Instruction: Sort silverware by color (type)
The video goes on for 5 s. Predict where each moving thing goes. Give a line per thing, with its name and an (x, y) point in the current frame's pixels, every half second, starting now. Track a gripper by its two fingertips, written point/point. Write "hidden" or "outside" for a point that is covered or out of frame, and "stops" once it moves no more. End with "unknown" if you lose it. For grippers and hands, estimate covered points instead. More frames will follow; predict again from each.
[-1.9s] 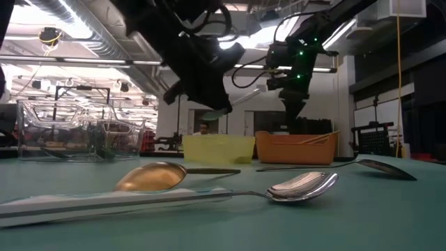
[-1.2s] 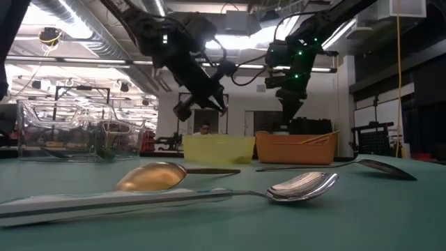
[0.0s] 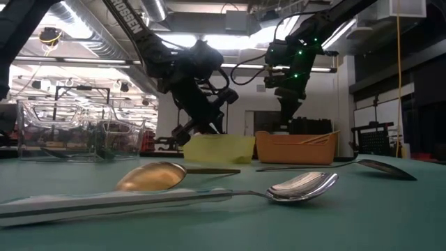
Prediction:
white-handled spoon: (216, 136) (218, 146) (220, 154) stops
black metal spoon: (341, 167) (341, 167) (341, 167) (341, 167) (341, 167) (341, 167) (341, 167) (341, 167) (342, 167) (346, 165) (350, 162)
robot's left gripper: (220, 135)/(221, 134) (220, 137)/(221, 136) (217, 138)/(223, 133) (222, 132)/(227, 127) (226, 100)/(232, 96) (242, 68)/(249, 64) (249, 58)/(256, 53) (249, 57)/(255, 51) (247, 59)/(254, 53) (247, 59)/(254, 54) (234, 23)/(239, 17)
robot's right gripper: (283, 123)/(284, 123) (283, 124)/(284, 123) (283, 124)/(284, 123) (287, 123)/(288, 123) (292, 90)/(293, 90) (309, 56)/(307, 58) (339, 88)/(335, 91) (334, 126)/(330, 129) (342, 166)/(338, 166) (339, 177)/(337, 177) (325, 167)/(325, 167)

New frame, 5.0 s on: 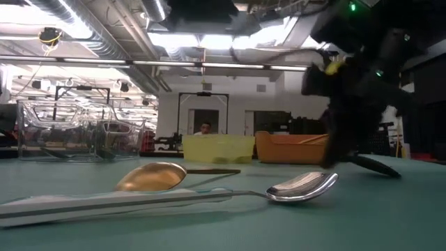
black metal spoon: (350, 162) (271, 89) (242, 22) (241, 16) (242, 11) (242, 10) (242, 10) (241, 10) (240, 12) stops
robot's left gripper: (234, 23)/(239, 17) outside outside outside outside outside outside outside outside stops
robot's right gripper: (325, 167)/(325, 167) (243, 82)/(243, 82) (224, 1)/(224, 1) outside outside outside outside outside outside outside outside

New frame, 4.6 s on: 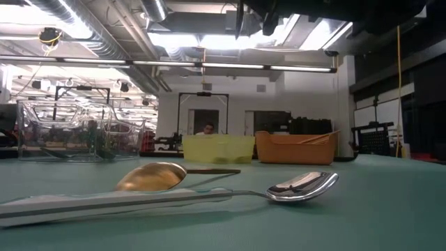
black metal spoon: (240, 13) (238, 13) (228, 13) (216, 13) (168, 31) (123, 69) (93, 103) (75, 133) (71, 142) (68, 150) (68, 151)
robot's left gripper: outside outside outside outside outside (125, 59)/(126, 59) (102, 95)/(103, 95) (92, 125)/(93, 126) (91, 138)/(92, 138) (94, 138)/(95, 138) (113, 120)/(115, 120)
robot's right gripper: outside outside outside outside/(247, 0) (251, 14)/(251, 20) (252, 20)/(252, 26) stops

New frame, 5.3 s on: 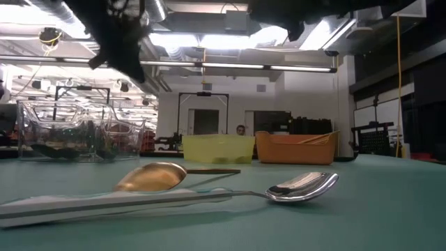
gold spoon: (174, 176) (174, 176) (174, 176) (174, 176) (174, 176) (183, 176) (188, 176) (192, 177) (193, 177) (194, 169) (199, 169)
robot's left gripper: (142, 85)/(143, 84) (168, 31)/(168, 29) (169, 31)/(170, 29) (170, 40)/(171, 38) stops
robot's right gripper: (252, 9)/(251, 17) outside/(248, 0) (213, 16)/(210, 24) (209, 101)/(203, 103) (210, 158)/(202, 156) (218, 176)/(210, 173) (227, 189)/(218, 185) (237, 197)/(228, 193) (236, 196)/(231, 194) (221, 173)/(219, 172) (226, 174)/(224, 172)

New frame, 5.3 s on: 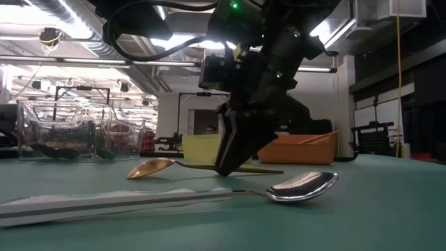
gold spoon: (202, 168) (205, 168) (218, 144) (236, 112) (277, 63) (291, 82) (303, 106) (305, 130) (304, 142) stops
robot's left gripper: (171, 39)/(172, 37) (171, 39)/(172, 37) (171, 39)/(172, 37) (171, 39)/(172, 37) (171, 39)/(172, 37) (171, 39)/(172, 38) (171, 39)/(172, 38) (171, 39)/(172, 38) (171, 39)/(172, 38) (171, 39)/(172, 38) (178, 26)/(182, 16)
robot's right gripper: (227, 174)/(223, 171) (228, 173)/(227, 173) (230, 172)/(230, 172) (249, 119)/(249, 119) (285, 65)/(285, 65) (299, 73)/(299, 73) (305, 96)/(305, 96) (311, 138)/(311, 138) (306, 141)/(306, 141) stops

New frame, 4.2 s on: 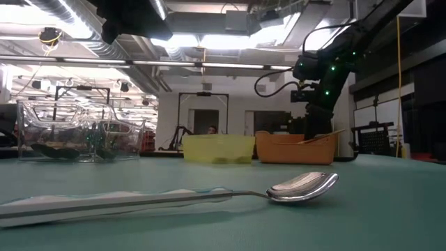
white-handled spoon: (169, 199) (169, 199) (169, 199) (169, 199) (169, 199) (169, 199) (169, 199) (190, 197) (211, 195) (247, 183) (294, 150)
robot's left gripper: (171, 39)/(172, 38) (172, 37)/(173, 35) (200, 15)/outside (212, 69)/(211, 53) (221, 127)/(218, 118) (194, 177)/(189, 180) (172, 183)/(161, 187) (133, 209)/(113, 221) (138, 207)/(132, 211) (179, 193)/(177, 195) (248, 159)/(248, 161)
robot's right gripper: (306, 141)/(306, 141) (305, 142)/(306, 141) (305, 142)/(306, 141) (305, 142)/(306, 141) (305, 142)/(306, 141) (305, 142)/(306, 141) (305, 142)/(306, 141) (305, 142)/(306, 141) (305, 142)/(306, 141) (305, 136)/(305, 135) (304, 125)/(304, 125)

